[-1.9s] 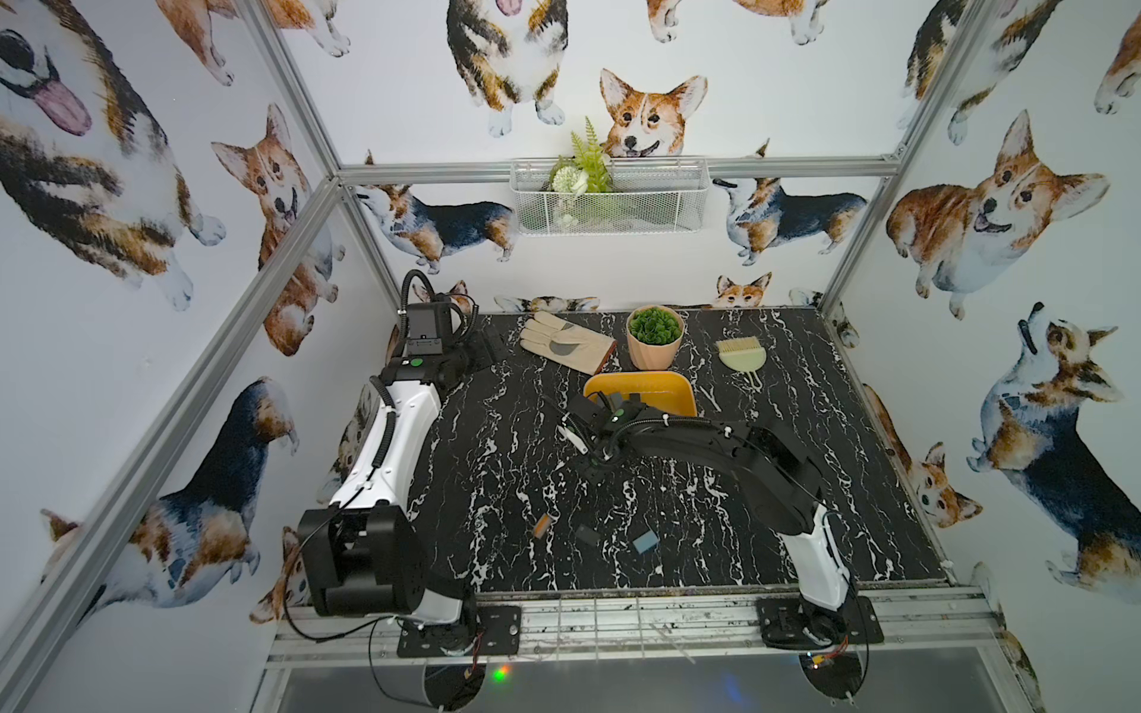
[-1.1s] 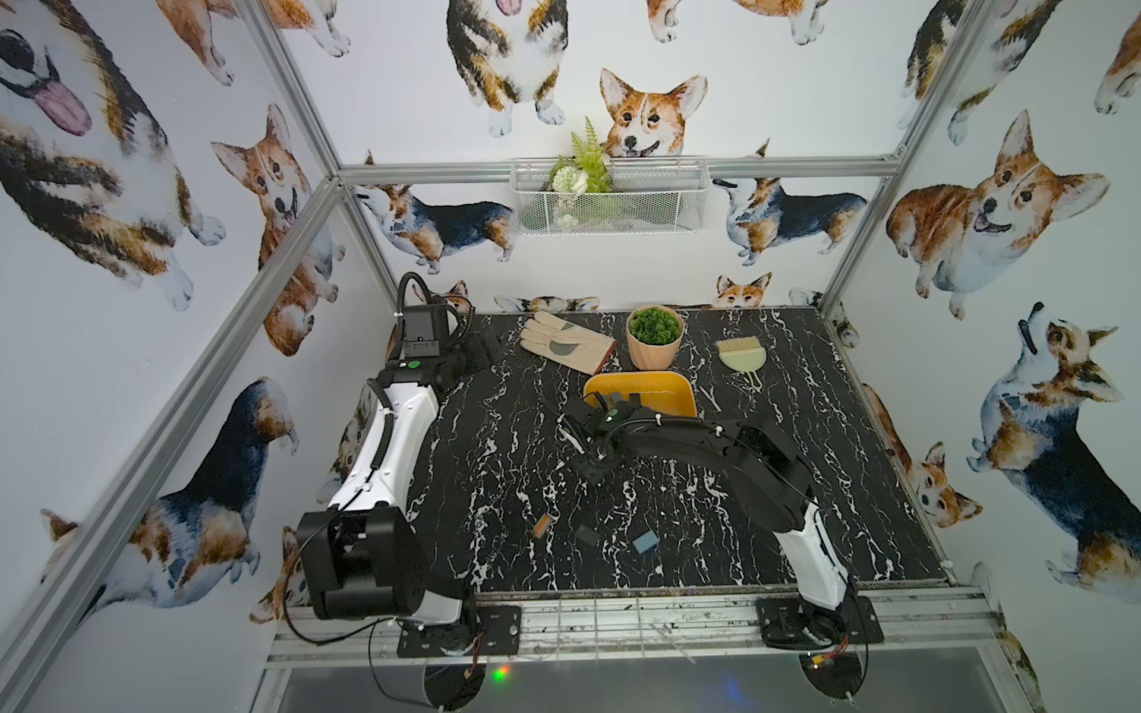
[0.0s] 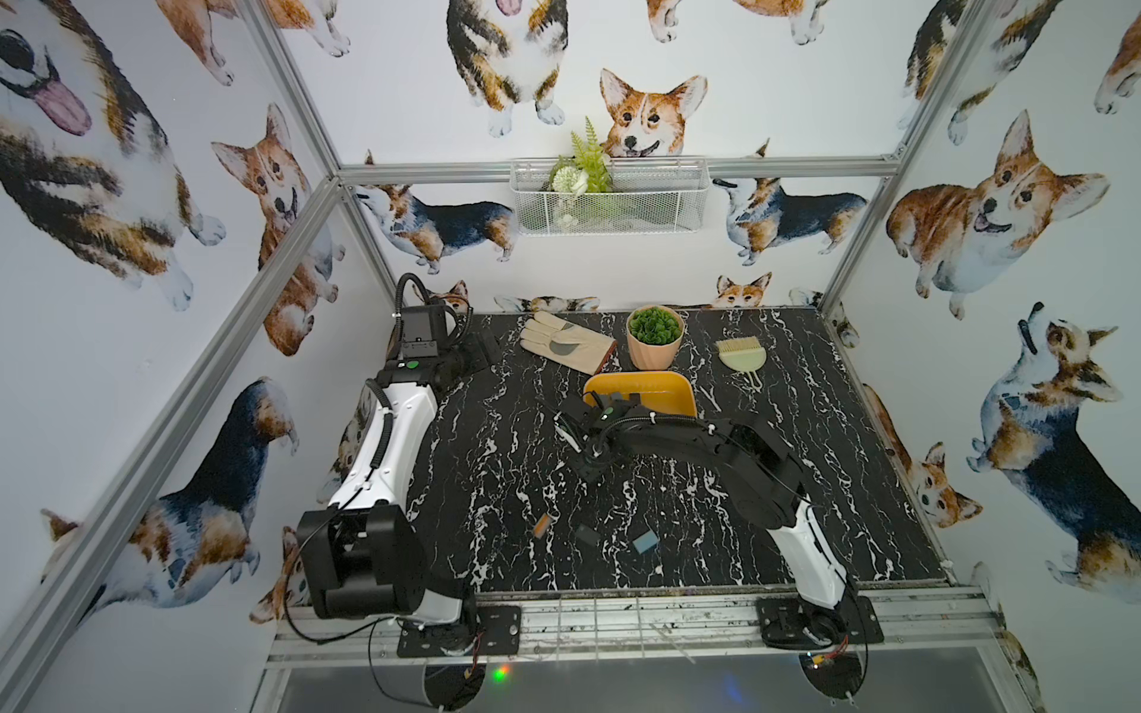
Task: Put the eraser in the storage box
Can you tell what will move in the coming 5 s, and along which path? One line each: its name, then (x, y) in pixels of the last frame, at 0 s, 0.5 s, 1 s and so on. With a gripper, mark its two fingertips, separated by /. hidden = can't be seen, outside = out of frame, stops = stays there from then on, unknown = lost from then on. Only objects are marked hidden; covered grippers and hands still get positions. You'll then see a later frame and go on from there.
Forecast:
black eraser: (594, 476) (597, 456) (621, 430) (633, 418) (636, 418) (636, 419) (636, 419) (636, 419) hidden (636, 419) (636, 419)
robot's left gripper: (461, 358)/(499, 342) (460, 359)/(498, 343) (465, 347)/(501, 331) (475, 333)/(507, 315) (477, 326)/(509, 308) (477, 328)/(509, 310) (474, 329)/(506, 311) (472, 329)/(505, 311) (468, 332)/(502, 313) (461, 356)/(497, 337) (452, 377)/(489, 357)
robot's right gripper: (587, 470)/(593, 464) (585, 447)/(591, 442) (618, 408)/(624, 405) (627, 413)/(634, 410) (635, 415)/(641, 412) (635, 421)/(642, 418) (630, 423)/(643, 418) (621, 404)/(646, 394) (602, 463)/(625, 442) (589, 531)/(606, 504) (579, 546)/(591, 522)

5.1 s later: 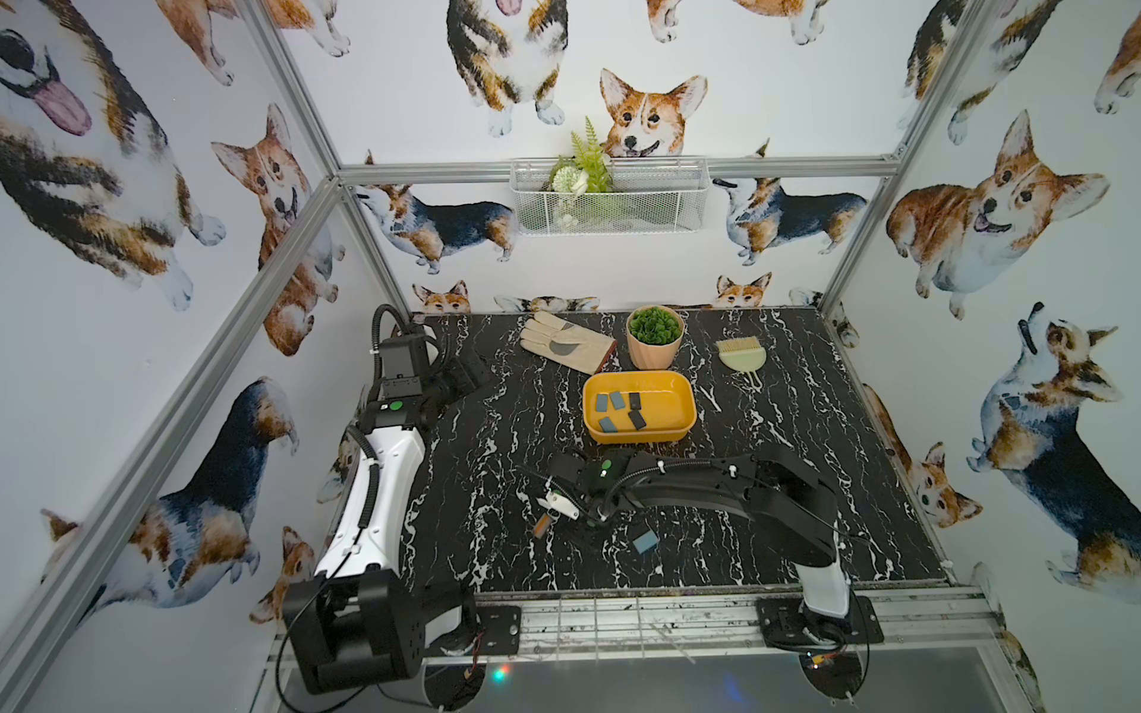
black eraser: (587, 535) (587, 535) (587, 535) (610, 466) (631, 419) (649, 399) stops
robot's left gripper: (450, 380)/(487, 360) (443, 386)/(480, 365) (441, 386)/(478, 365) (448, 379)/(484, 359) (479, 345)/(509, 331) (493, 323)/(522, 309) (495, 325)/(525, 311) (496, 327)/(525, 313) (496, 326)/(525, 313) (493, 322)/(523, 309) (487, 344)/(519, 332)
robot's right gripper: (580, 546)/(591, 524) (583, 547)/(592, 530) (587, 542)/(591, 532) (593, 471)/(600, 463) (634, 410)/(642, 406) (644, 399)/(652, 397) (647, 401)/(656, 399) (646, 401)/(657, 399) (642, 399)/(659, 395) (620, 400)/(645, 390) (640, 513)/(670, 506)

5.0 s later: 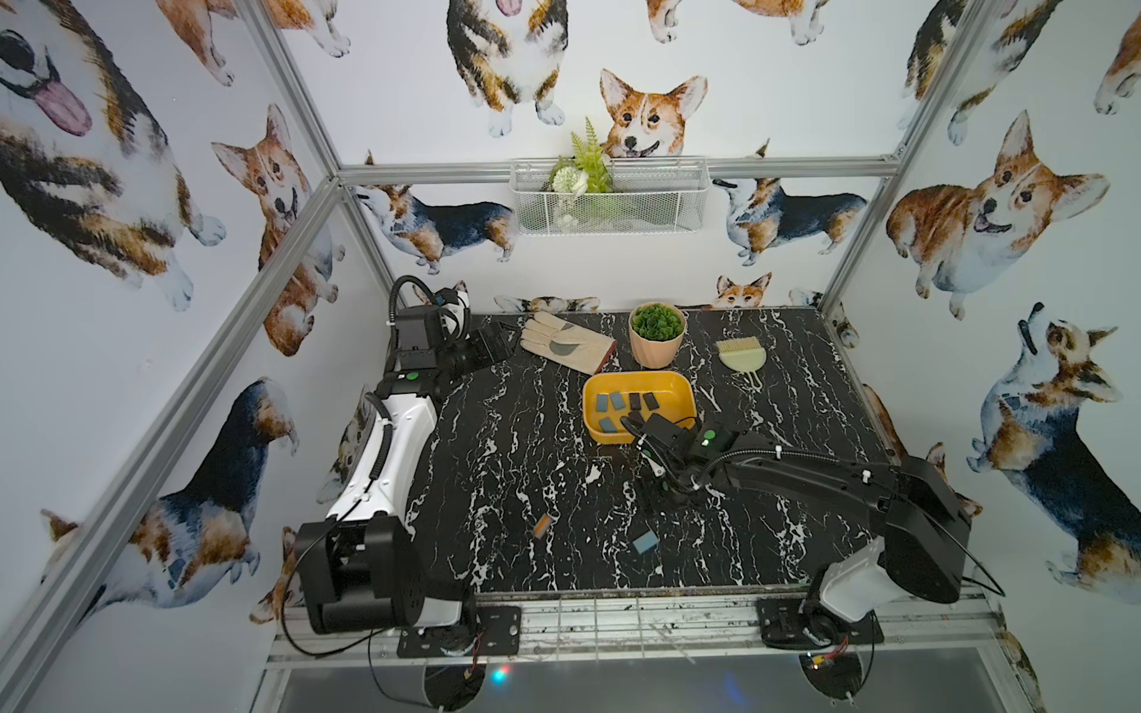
robot's right gripper: (640, 508)/(670, 501) (626, 549)/(656, 546) (624, 555)/(653, 552) (622, 559)/(651, 553) (623, 552)/(654, 547) (616, 535)/(645, 527) (639, 552)/(663, 537) (635, 548)/(654, 533) (639, 543)/(647, 537) (627, 476)/(636, 471) (649, 412)/(658, 409)

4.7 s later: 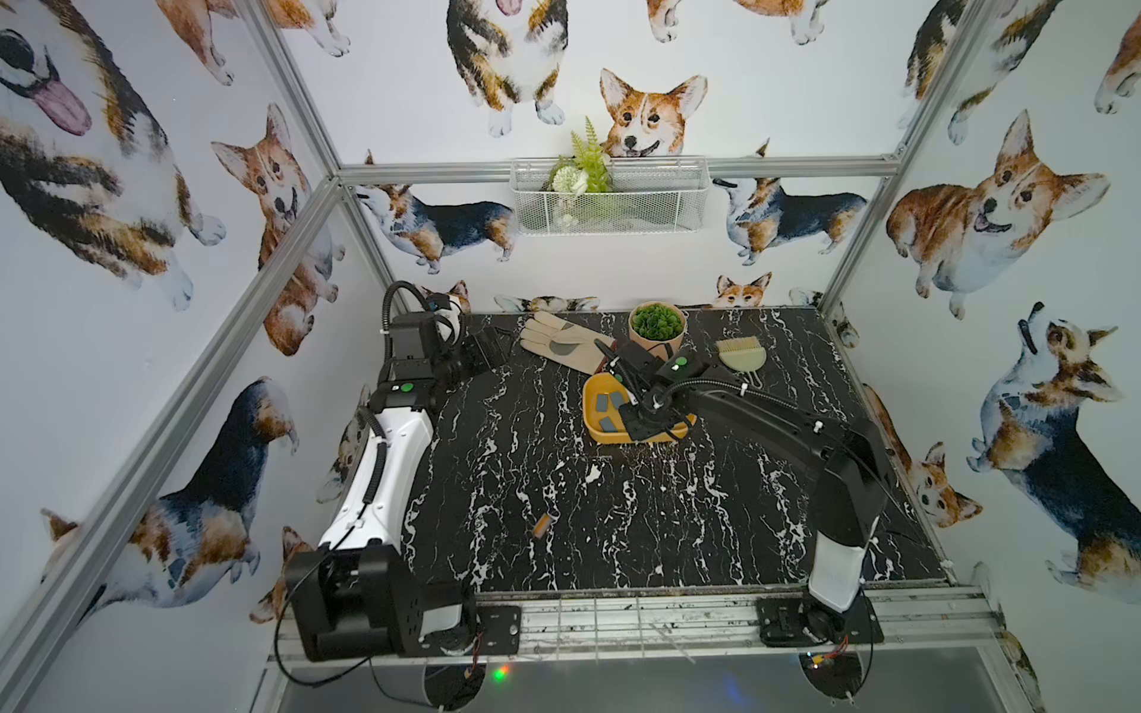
robot's left gripper: (477, 348)/(512, 335) (482, 323)/(515, 309) (489, 316)/(519, 301) (490, 318)/(520, 304) (489, 319)/(520, 304) (477, 321)/(509, 306) (431, 353)/(461, 329) (425, 358)/(456, 334) stops
robot's right gripper: (636, 433)/(645, 429) (655, 403)/(664, 401) (659, 394)/(668, 393) (661, 398)/(670, 397) (655, 395)/(675, 391) (607, 424)/(636, 413) (553, 504)/(584, 496) (531, 526)/(562, 521) (525, 532)/(556, 528) (516, 525)/(548, 521) (532, 538)/(562, 523)

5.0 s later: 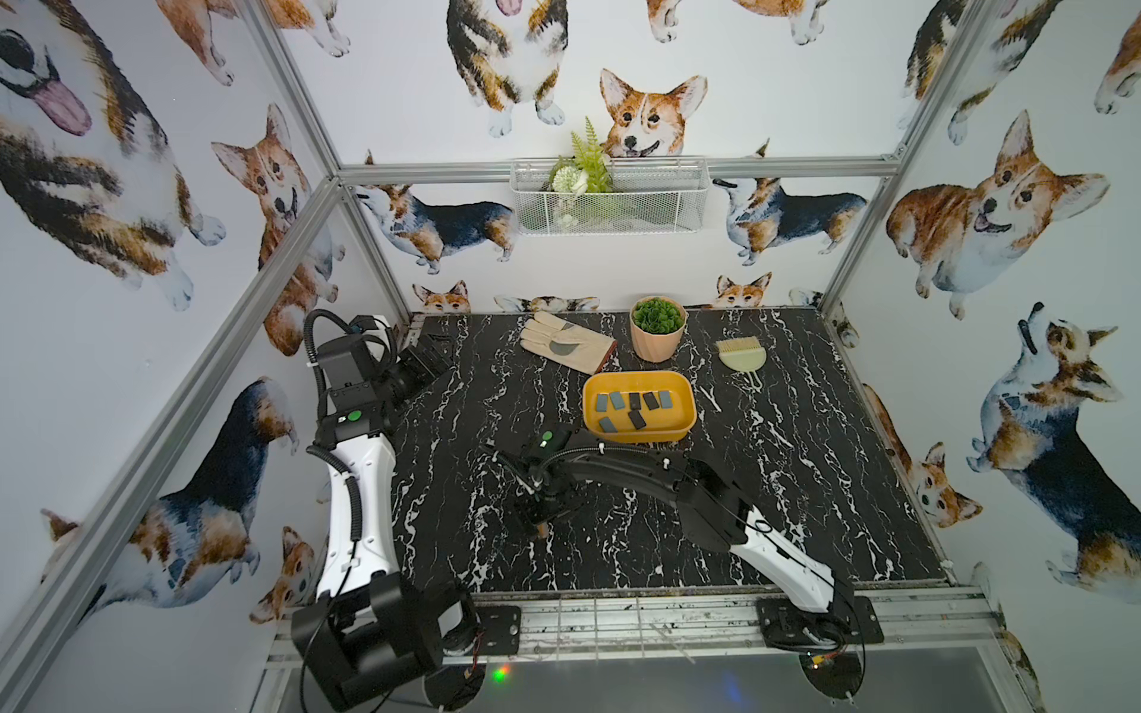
brown eraser: (542, 526) hidden hidden hidden hidden hidden hidden hidden hidden (665, 420) (665, 421)
robot's left gripper: (422, 363)/(452, 339) (419, 363)/(449, 340) (416, 364)/(445, 340) (415, 364)/(443, 339) (414, 364)/(442, 339) (413, 364)/(442, 339) (453, 341)/(481, 325) (532, 333)/(560, 327) (544, 340)/(573, 333) stops
robot's right gripper: (532, 538)/(562, 523) (535, 538)/(558, 523) (550, 532)/(565, 522) (545, 532)/(563, 516) (544, 529)/(559, 516) (552, 521)/(558, 515) (609, 430)/(617, 426) (651, 403)/(658, 402) (659, 418)/(666, 417) (661, 425)/(670, 424) (651, 412)/(676, 409)

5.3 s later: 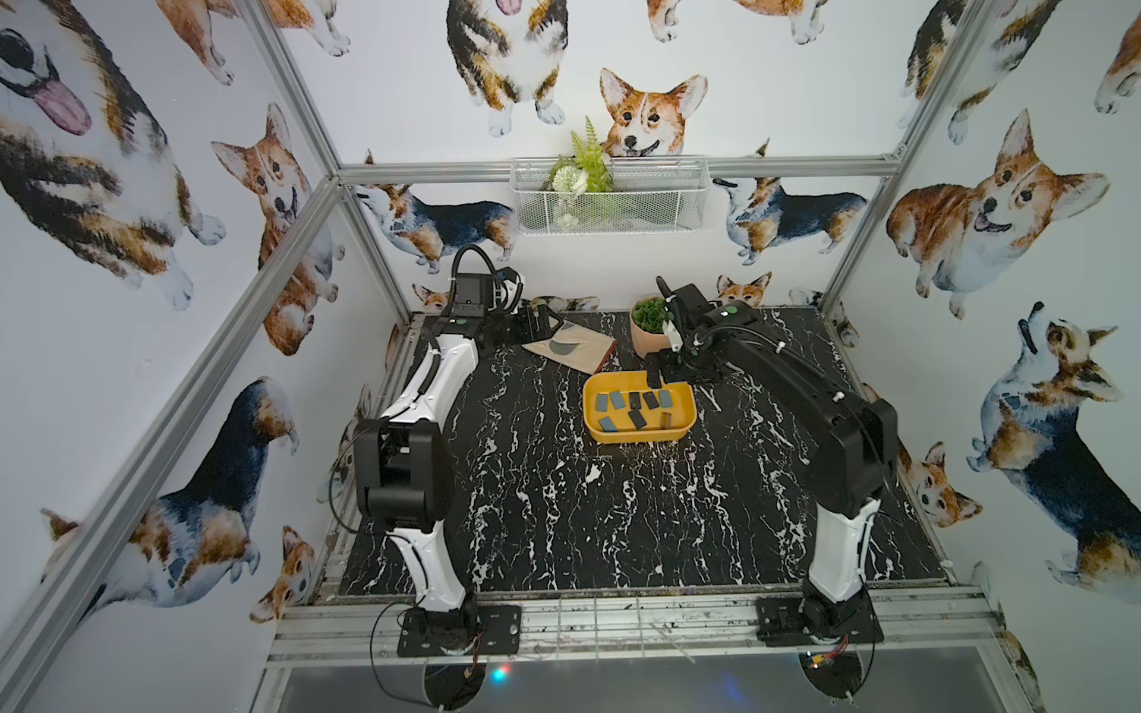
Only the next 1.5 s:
robot's left gripper: (531, 328)/(562, 322) (471, 397)/(514, 391) (444, 420)/(489, 412) (454, 413)/(498, 408)
robot's right gripper: (650, 385)/(690, 381) (766, 414)/(813, 428) (777, 423)/(823, 433) (761, 427)/(805, 430)

